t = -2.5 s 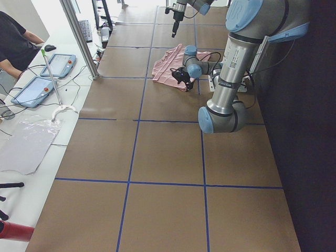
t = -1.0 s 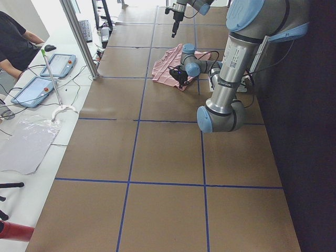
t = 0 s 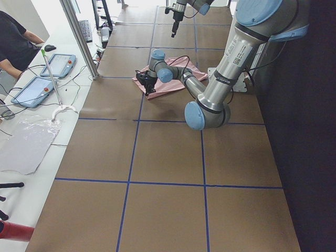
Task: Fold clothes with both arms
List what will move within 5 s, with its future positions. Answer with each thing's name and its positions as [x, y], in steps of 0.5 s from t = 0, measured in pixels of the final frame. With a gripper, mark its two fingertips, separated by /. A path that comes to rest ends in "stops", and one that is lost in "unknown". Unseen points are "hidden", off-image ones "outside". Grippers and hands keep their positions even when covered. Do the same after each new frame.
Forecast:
pink shirt: [169, 77] [161, 80] [154, 82] [152, 83] stops
robot's left gripper: [147, 96]/[147, 96] [126, 90]/[126, 90] [117, 83]/[117, 83] [118, 84]/[117, 77] [134, 91]/[130, 80] [156, 93]/[150, 84] [179, 95]/[171, 87] [185, 99]/[176, 92] [187, 101]/[179, 94] [188, 101]/[180, 94] [185, 99]/[184, 98]
robot's right gripper: [173, 38]/[174, 35] [172, 37]/[174, 35] [171, 37]/[173, 34] [170, 36]/[172, 34] [168, 36]/[170, 34] [166, 38]/[169, 37] stops

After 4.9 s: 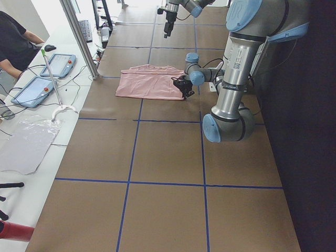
robot's right gripper: [165, 38]/[169, 37] [165, 38]/[169, 37] [169, 46]/[173, 43] [175, 60]/[181, 55] [180, 68]/[185, 63] [180, 73]/[185, 67] [180, 73]/[185, 67] [180, 73]/[185, 67] [180, 74]/[185, 68] stops

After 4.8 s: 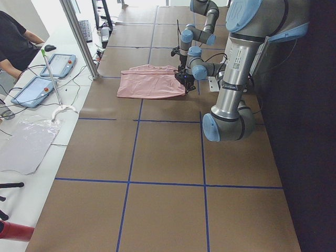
pink shirt: [151, 82] [153, 82] [154, 81] [157, 81] [162, 81] [166, 81] [163, 81] [159, 81] [154, 81] [150, 80] [149, 80]
robot's left gripper: [186, 93]/[186, 93] [186, 93]/[186, 93] [186, 93]/[186, 93] [189, 92]/[189, 92] [200, 86]/[200, 86] [198, 84]/[198, 84] [183, 84]/[183, 84] [170, 84]/[170, 84] [149, 84]/[149, 84] [130, 94]/[127, 89] [129, 96]/[124, 85]
robot's right gripper: [181, 75]/[186, 69] [183, 74]/[184, 72] [184, 72]/[184, 71] [185, 70]/[185, 70] [194, 68]/[194, 67] [192, 66]/[192, 66] [182, 67]/[182, 67] [169, 67]/[170, 67] [152, 65]/[152, 65] [135, 67]/[137, 66] [127, 61]/[134, 58]

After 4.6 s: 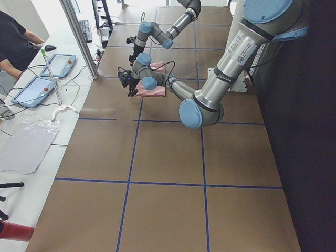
robot's left gripper: [129, 96]/[125, 88] [128, 96]/[124, 85] [122, 104]/[121, 91] [116, 128]/[120, 115] [111, 142]/[119, 129] [127, 158]/[137, 143] [137, 178]/[147, 162] [141, 185]/[150, 168] [146, 189]/[154, 171] [151, 189]/[155, 170] [149, 185]/[153, 167]
robot's right gripper: [132, 66]/[136, 64] [125, 58]/[132, 55] [129, 38]/[133, 34] [139, 25]/[140, 19] [151, 17]/[150, 13] [158, 10]/[158, 6] [161, 7]/[162, 3] [167, 9]/[168, 5] stops

